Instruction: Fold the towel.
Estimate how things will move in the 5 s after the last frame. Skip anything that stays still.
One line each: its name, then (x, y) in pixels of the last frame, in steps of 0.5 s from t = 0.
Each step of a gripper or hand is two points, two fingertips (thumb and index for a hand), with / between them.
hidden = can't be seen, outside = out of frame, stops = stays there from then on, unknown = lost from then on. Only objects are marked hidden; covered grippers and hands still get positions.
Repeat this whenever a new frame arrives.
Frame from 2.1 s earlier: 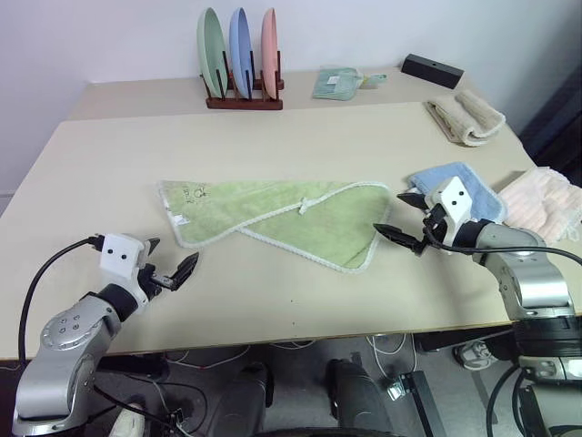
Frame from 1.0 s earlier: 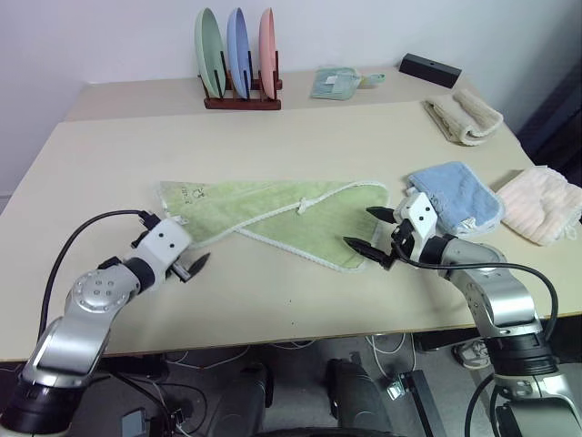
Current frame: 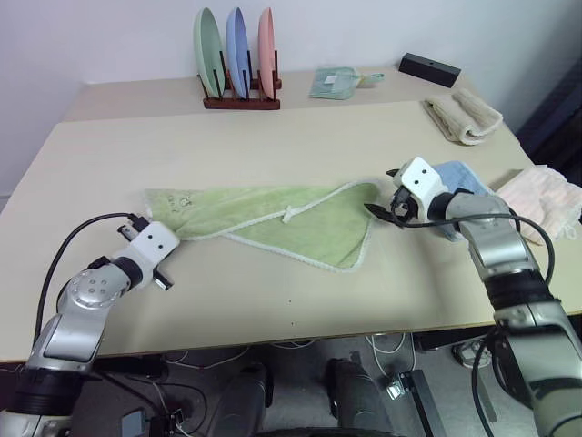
green towel with white trim: (272, 221) (266, 222) (264, 201) (263, 174) (257, 184) (256, 202) (255, 221) (254, 232) (250, 231) stops
left gripper: (173, 236)/(177, 239) (169, 240)/(174, 244) (159, 202)/(163, 206) (142, 164)/(146, 166) (136, 207)/(140, 209) (140, 216)/(145, 219) (145, 226)/(149, 228) (141, 229)/(149, 231) (107, 218)/(135, 221) (152, 217)/(185, 231) (279, 239)/(300, 271)
right gripper: (386, 172)/(364, 204) (366, 172)/(355, 193) (363, 152)/(362, 157) (373, 131)/(372, 137) (360, 171)/(359, 177) (356, 181)/(355, 187) (352, 192)/(351, 198) (356, 198)/(351, 207) (386, 198)/(367, 221) (377, 217)/(362, 235) (341, 223)/(345, 232)
human hand: outside outside (558, 119)/(553, 125) (535, 106)/(531, 112) (530, 100)/(527, 106) (531, 102)/(527, 109) (531, 105)/(528, 111) (530, 106)/(527, 112) (532, 108)/(529, 114) (529, 110)/(526, 115) (525, 110)/(522, 117)

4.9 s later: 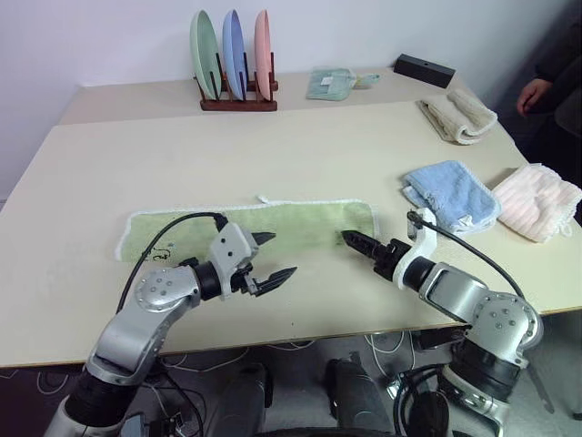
green towel with white trim: (248, 230) (281, 224) (323, 217) (285, 228) (285, 228) (285, 228) (285, 228) (278, 226) (246, 219) (249, 218) (271, 227)
left gripper: (276, 234)/(297, 268) (276, 238)/(297, 269) (271, 237)/(293, 267) (268, 237)/(293, 265) (255, 228)/(281, 252) (246, 235)/(264, 252) (238, 242)/(247, 251) (226, 229)/(229, 238) (178, 204)/(182, 210) (212, 201)/(215, 205) (295, 245)/(299, 248)
right gripper: (342, 231)/(345, 239) (377, 206)/(379, 214) (421, 185)/(423, 190) (320, 235)/(318, 240) (327, 202)/(310, 234) (321, 197)/(305, 231) (315, 191)/(300, 228) (311, 191)/(297, 231) (319, 199)/(305, 238) (327, 203)/(311, 242) (336, 207)/(318, 242)
human hand: (526, 110)/(523, 117) (523, 113)/(519, 119) (521, 117)/(516, 123) (537, 125)/(533, 130) (537, 123)/(532, 128) (538, 122)/(533, 127) (539, 121)/(533, 126) (546, 118)/(540, 123) (555, 102)/(549, 106) (559, 99)/(554, 104) (545, 112)/(539, 117)

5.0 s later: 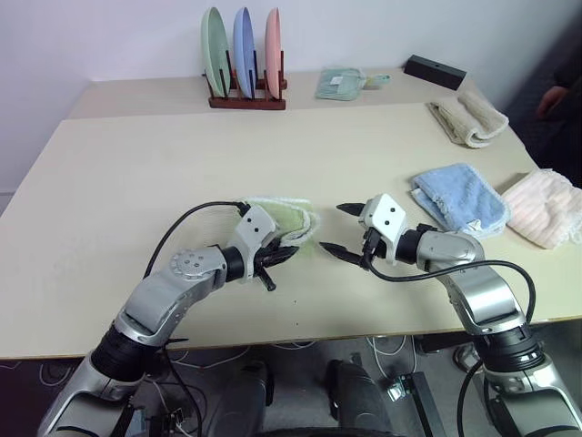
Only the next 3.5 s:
green towel with white trim: (271, 227) (266, 229) (266, 229) (266, 229) (268, 229) (179, 208) (89, 187) (74, 235)
left gripper: (295, 245)/(299, 248) (228, 190)/(236, 193) (236, 209)/(240, 212) (217, 220)/(237, 219) (213, 234)/(239, 228) (145, 207)/(160, 205) (76, 179)/(81, 183) (53, 252)/(57, 259)
right gripper: (336, 207)/(318, 242) (328, 200)/(327, 205) (273, 203)/(271, 208) (292, 203)/(283, 229) (304, 206)/(291, 249) stops
human hand: (545, 112)/(539, 117) (534, 109)/(529, 115) (533, 109)/(528, 115) (533, 109)/(528, 114) (536, 110)/(531, 116) (534, 109)/(530, 115) (533, 108)/(528, 114) (538, 114)/(533, 118)

